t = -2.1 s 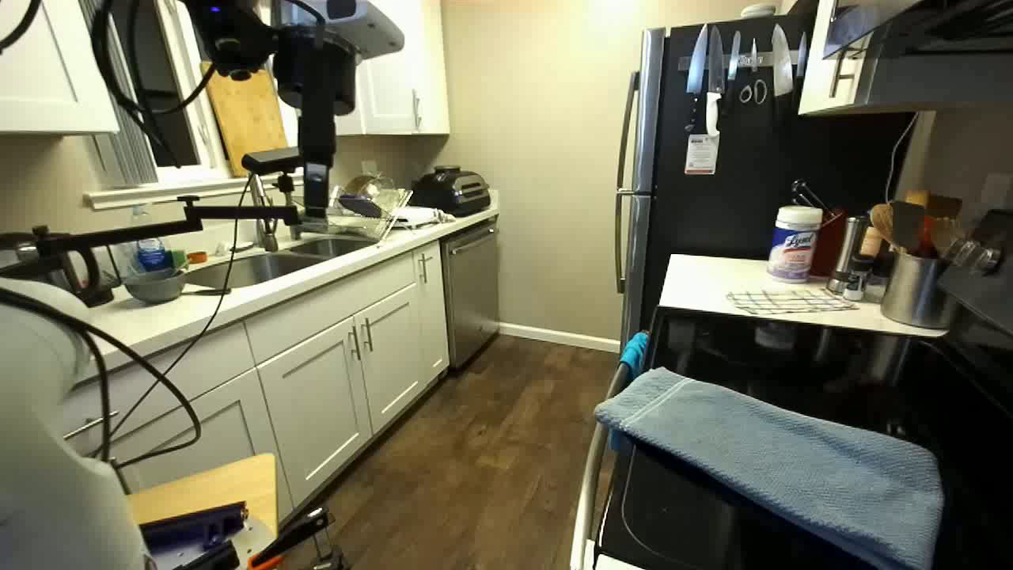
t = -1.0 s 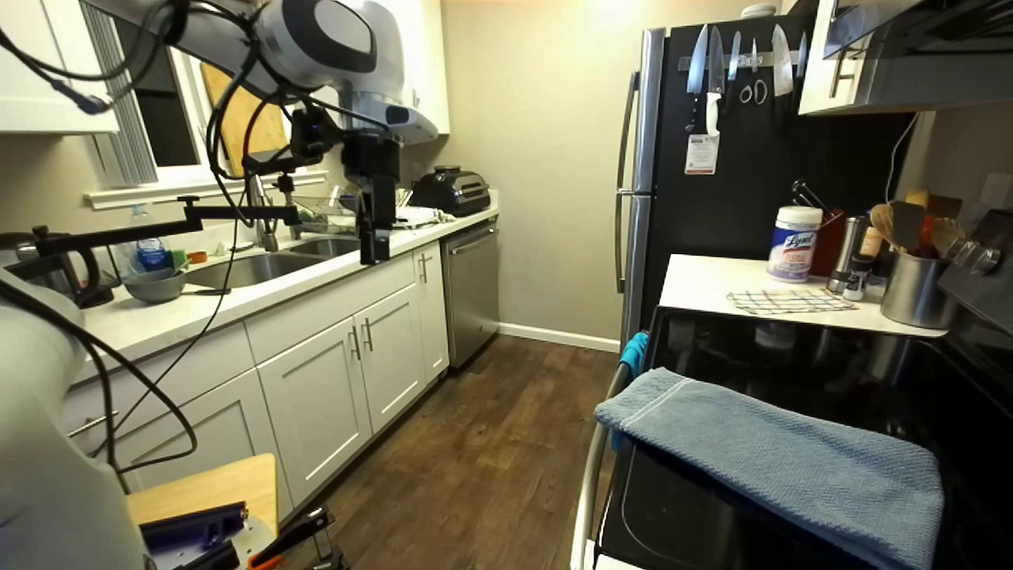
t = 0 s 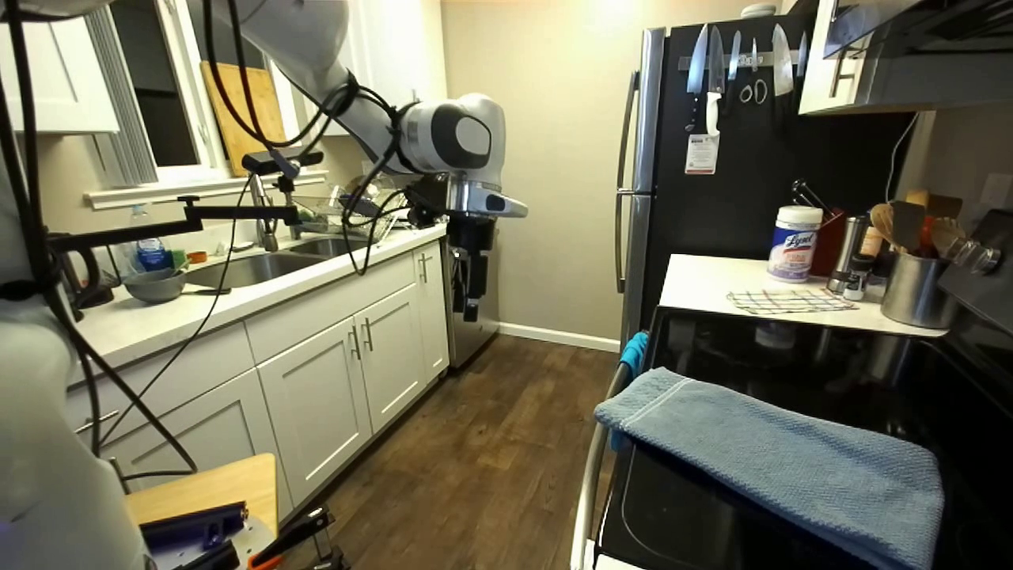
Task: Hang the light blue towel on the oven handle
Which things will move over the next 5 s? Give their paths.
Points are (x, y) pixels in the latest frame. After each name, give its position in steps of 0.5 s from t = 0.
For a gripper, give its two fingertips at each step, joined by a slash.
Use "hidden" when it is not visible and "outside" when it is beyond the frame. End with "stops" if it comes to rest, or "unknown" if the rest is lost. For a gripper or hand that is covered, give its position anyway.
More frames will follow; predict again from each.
gripper: (469, 321)/(459, 313) (508, 332)/(504, 323) (543, 327)/(543, 323) (551, 317)/(554, 316) (558, 316)/(561, 314) (586, 334)/(586, 330) (619, 353)/(615, 353) (626, 379)/(622, 379) (630, 384)/(627, 386) stops

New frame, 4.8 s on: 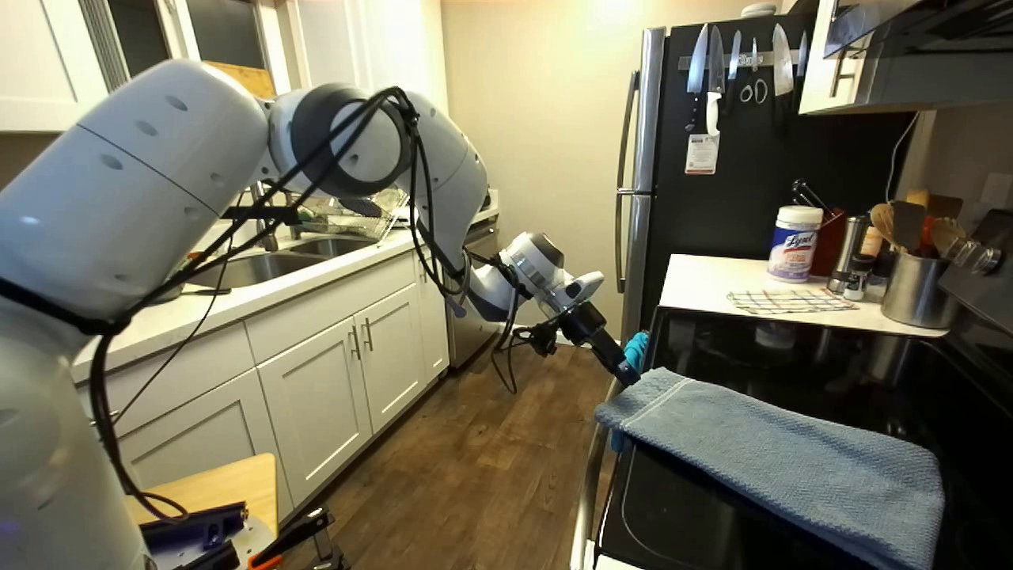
light blue towel: (787, 458) (787, 458) (787, 457) (787, 456) (787, 455) (787, 453) (787, 442) (768, 405) (719, 316) (683, 228) (649, 226)
gripper: (637, 381)/(634, 386) (637, 388)/(634, 393) (636, 396)/(634, 402) (647, 385)/(645, 390) (649, 380)/(648, 381) (647, 372)/(647, 372) (675, 316)/(675, 317) (700, 212)/(700, 213) (691, 89)/(691, 91) outside outside

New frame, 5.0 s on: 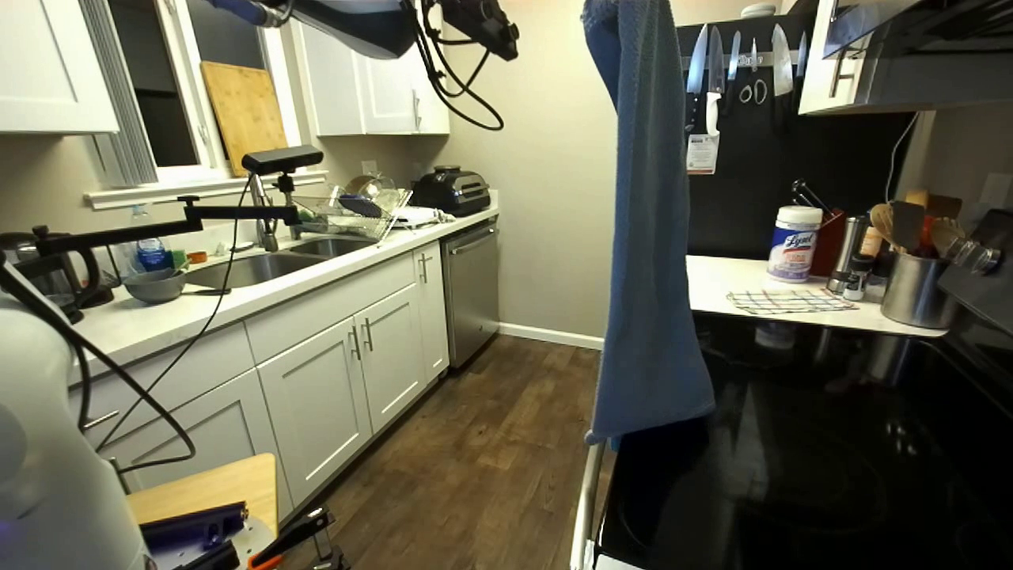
light blue towel: (649, 226) (630, 222) (606, 206) (606, 191) (639, 201) (650, 225) (651, 264) (636, 310) (620, 340) (601, 363) (591, 373)
gripper: outside outside outside outside outside (667, 24)/(666, 26) (669, 79)/(668, 80) (651, 140)/(650, 141) (622, 186)/(621, 186) (573, 233)/(573, 232) (538, 265)/(538, 265)

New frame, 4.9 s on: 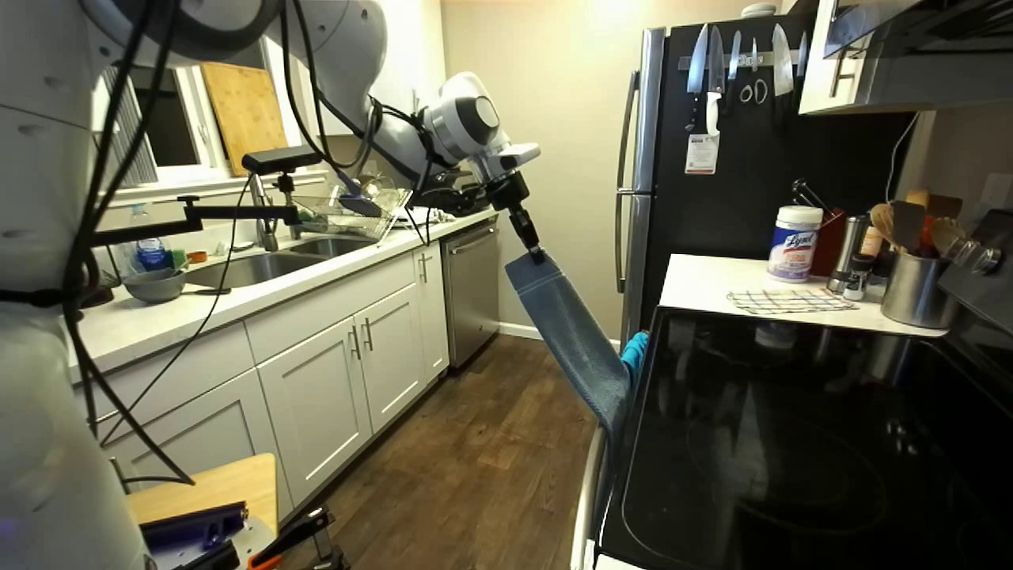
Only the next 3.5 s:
light blue towel: (592, 372) (588, 377) (583, 380) (580, 385) (589, 406) (603, 433) stops
gripper: (541, 262)/(541, 262) (526, 281)/(526, 281) (513, 300)/(512, 300) (494, 306)/(493, 307) (512, 326)/(510, 328) (528, 323)/(519, 331) (535, 307)/(522, 322) (539, 301)/(529, 318)

